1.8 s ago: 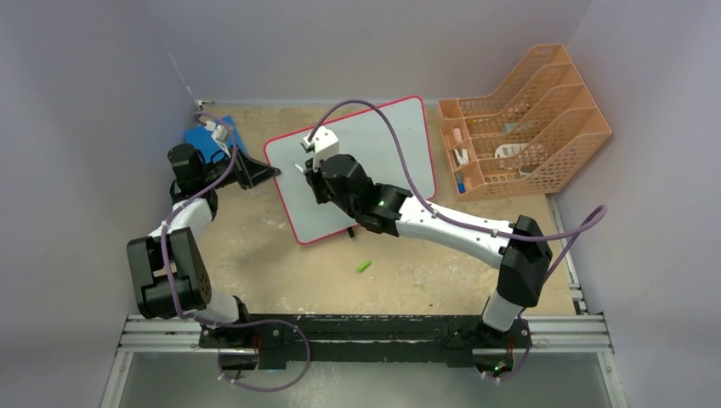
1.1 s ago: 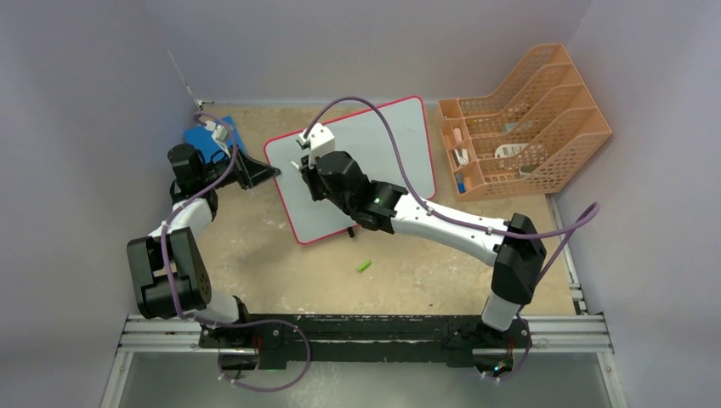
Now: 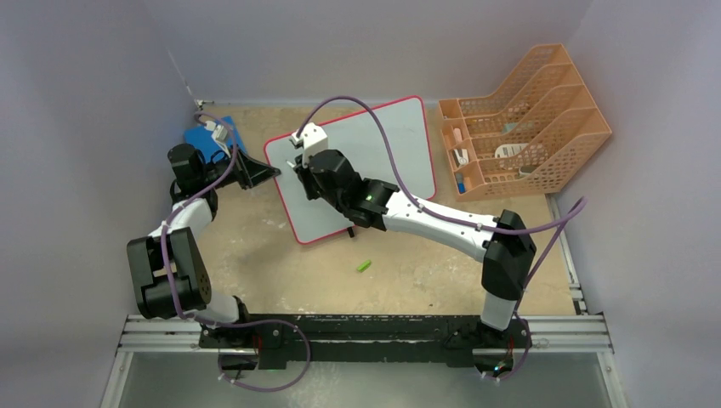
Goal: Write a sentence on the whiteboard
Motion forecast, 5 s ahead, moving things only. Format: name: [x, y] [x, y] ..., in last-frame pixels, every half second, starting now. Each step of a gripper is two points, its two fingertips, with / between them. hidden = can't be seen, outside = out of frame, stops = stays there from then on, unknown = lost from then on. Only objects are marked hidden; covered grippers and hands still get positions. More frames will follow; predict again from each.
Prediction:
green marker with white barrel: [299, 171] [299, 174] [299, 176] [299, 179] [301, 184] [305, 191] [308, 191] [306, 188] stops
robot's right gripper: [301, 173]/[302, 173] [302, 175]/[303, 174] [301, 178]/[303, 177] [302, 179]/[303, 178] [304, 185]/[306, 184] [308, 193]/[310, 192] [310, 195]/[311, 194] [309, 188]/[310, 187] stops

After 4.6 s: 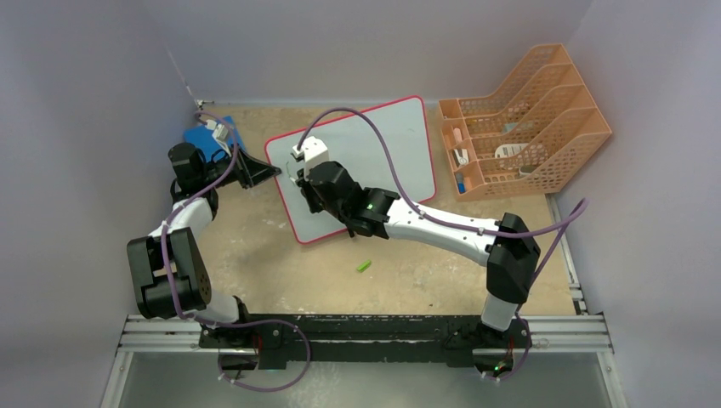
green marker with white barrel: [302, 187] [302, 187] [303, 186] [303, 185] [303, 184] [305, 184] [307, 184] [310, 184] [312, 185] [315, 188] [317, 189]

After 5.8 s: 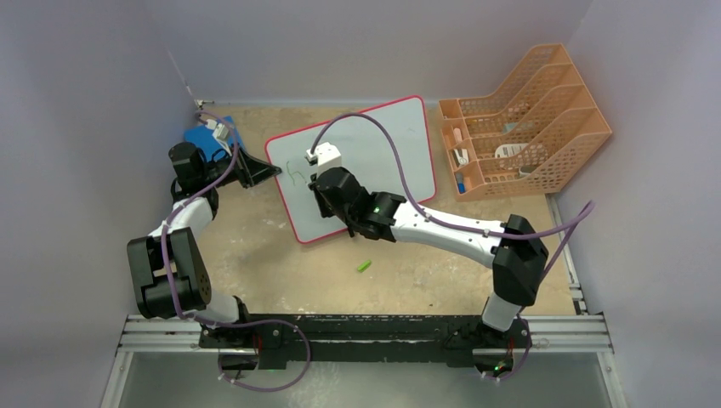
robot's right gripper: [319, 193]/[321, 192] [325, 181]/[326, 181] [327, 181]/[328, 180] [326, 184]/[328, 183] [325, 183]/[326, 182] [324, 181]/[325, 180] [321, 178]/[323, 177] [320, 179]/[321, 178] [318, 181]/[320, 181] stops

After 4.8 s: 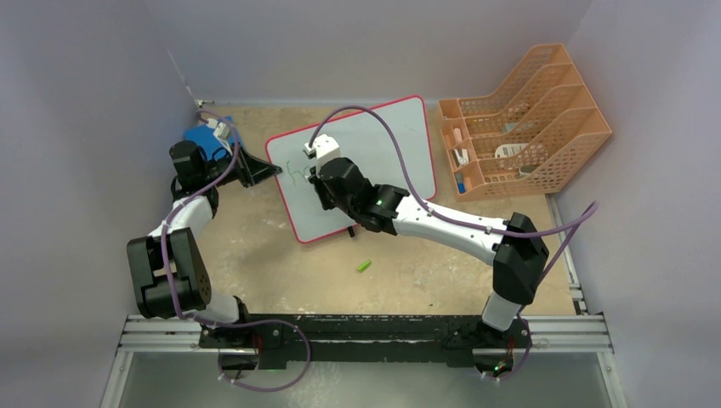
green marker with white barrel: [317, 183] [319, 187] [321, 186] [324, 182] [324, 175] [324, 174] [324, 174] [324, 179] [327, 183] [330, 187] [336, 180]
robot's right gripper: [319, 185]/[321, 184] [322, 190]/[323, 189] [324, 191]/[325, 190] [328, 184]/[329, 183] [328, 175]/[329, 174] [328, 175]/[329, 175] [328, 175]/[329, 175] [327, 181]/[328, 180] [328, 185]/[330, 185] [333, 190]/[334, 189] [335, 176]/[336, 175]

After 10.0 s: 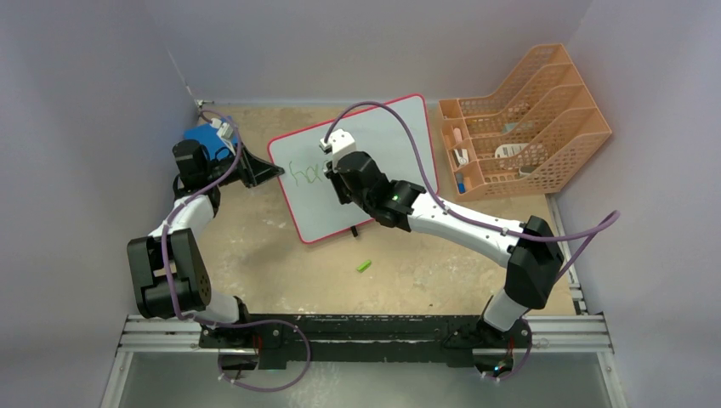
robot's right gripper: [337, 179]/[338, 178] [338, 184]/[339, 183] [339, 195]/[340, 194] [340, 185]/[342, 185] [346, 175]/[347, 174] [343, 174]/[345, 174] [343, 175]/[344, 174] [343, 175]/[344, 174] [343, 175]/[345, 174] [344, 176]/[345, 175] [341, 183]/[343, 182]

